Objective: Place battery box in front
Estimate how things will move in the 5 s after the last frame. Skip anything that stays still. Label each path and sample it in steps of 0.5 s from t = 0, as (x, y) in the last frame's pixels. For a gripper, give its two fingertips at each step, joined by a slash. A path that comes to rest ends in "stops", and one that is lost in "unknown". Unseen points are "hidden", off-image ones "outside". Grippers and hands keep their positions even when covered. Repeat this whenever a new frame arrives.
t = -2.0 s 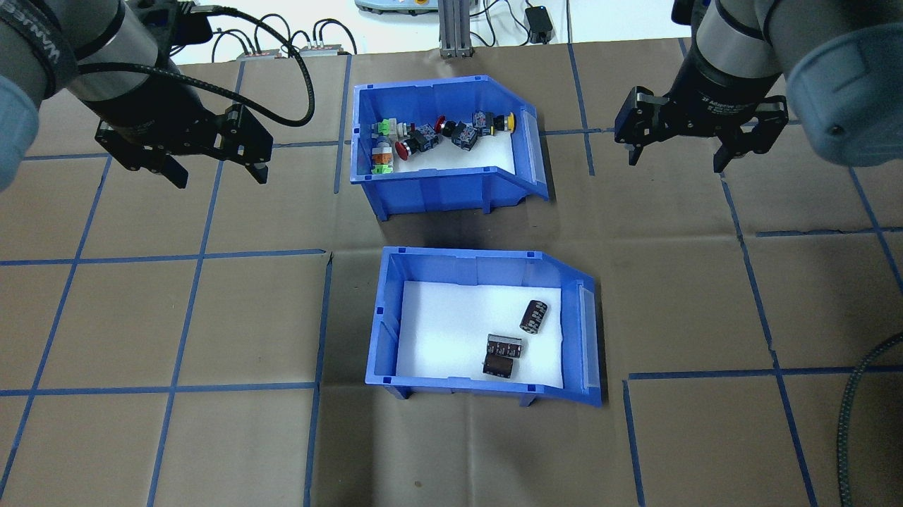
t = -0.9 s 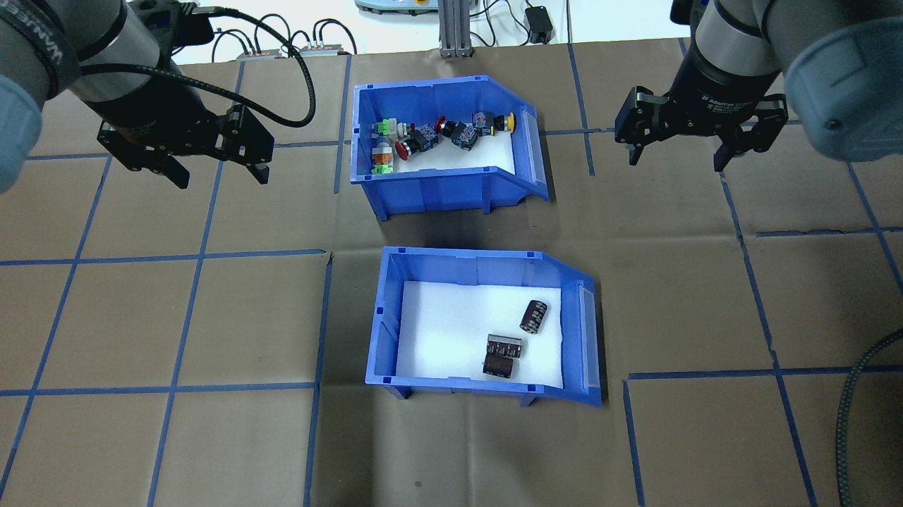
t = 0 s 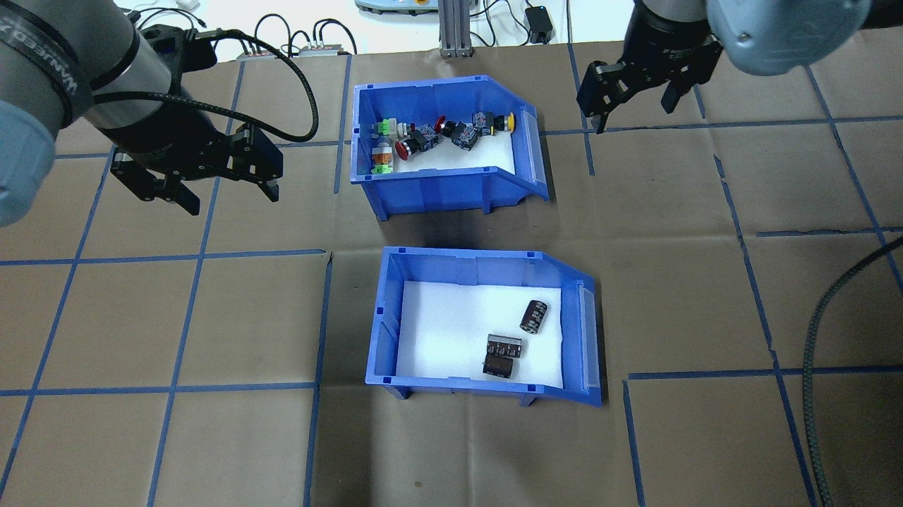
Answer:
blue bin with black batteries: (484, 325) (484, 325) (484, 325) (484, 325) (484, 325) (484, 325) (487, 316) (480, 303) (459, 288) (410, 251) (354, 192)
blue bin with coloured push buttons: (449, 146) (449, 146) (449, 146) (449, 146) (449, 146) (449, 146) (449, 145) (454, 135) (516, 87) (621, 52) (722, 67)
robot's left gripper: (200, 209)/(274, 196) (254, 293)/(310, 246) (338, 353)/(368, 290) (412, 410)/(421, 344) (431, 429)/(435, 365) (459, 412)/(461, 370) (475, 379)/(475, 379) (476, 364)/(476, 364) (461, 353)/(461, 353) (404, 315)/(404, 315) (344, 248)/(344, 248)
robot's right gripper: (597, 127)/(662, 108) (508, 109)/(547, 70) (446, 123)/(465, 75) (404, 174)/(409, 126) (418, 190)/(418, 146) (427, 201)/(428, 164) (433, 187)/(433, 184) (440, 171)/(440, 169) (498, 122)/(498, 120) (619, 78)/(619, 77) (736, 96)/(736, 94)

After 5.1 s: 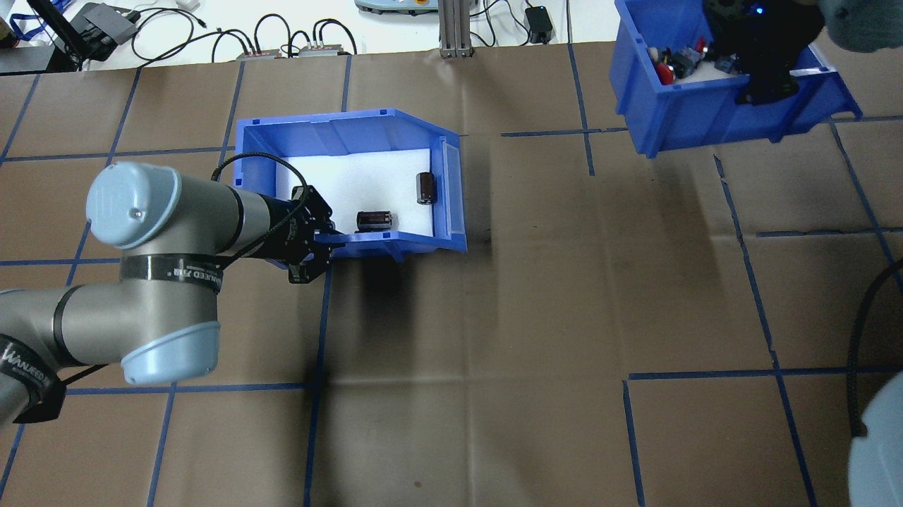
blue bin with black batteries: (348, 184) (378, 138) (440, 123) (466, 124) (468, 133) stops
blue bin with coloured push buttons: (732, 70) (743, 156) (739, 198) (713, 235) (671, 272) (612, 294) (547, 308) (519, 313) (515, 323) stops
robot's left gripper: (341, 239)/(341, 239) (365, 184)/(365, 184) (433, 164)/(433, 164) (461, 181)/(463, 136) (434, 184)/(437, 135) (354, 193)/(374, 140) (262, 187)/(322, 149) (222, 178)/(297, 175) (188, 187)/(266, 195) (191, 204)/(268, 214) (189, 211)/(266, 222)
robot's right gripper: (744, 105)/(744, 103) (760, 198)/(759, 196) (753, 245)/(752, 243) (731, 290)/(730, 287) (668, 327)/(668, 325) (607, 353)/(607, 350) (534, 369)/(534, 366) (508, 404)/(506, 344) (498, 412)/(496, 347) (506, 398)/(507, 329) (570, 299)/(593, 236)

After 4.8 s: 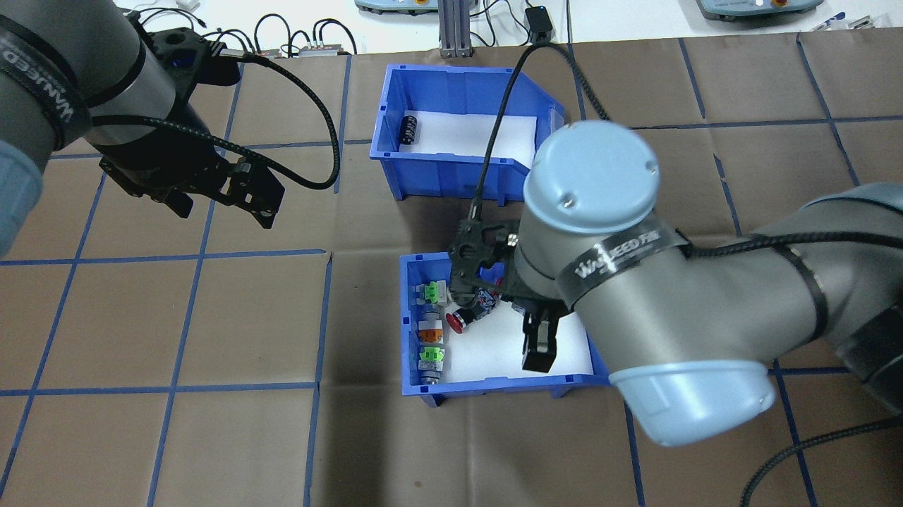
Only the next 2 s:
robot's right gripper: (529, 355)/(536, 286) (614, 240)/(666, 198) (630, 172)/(706, 170) (628, 153)/(702, 156) (627, 151)/(702, 154)

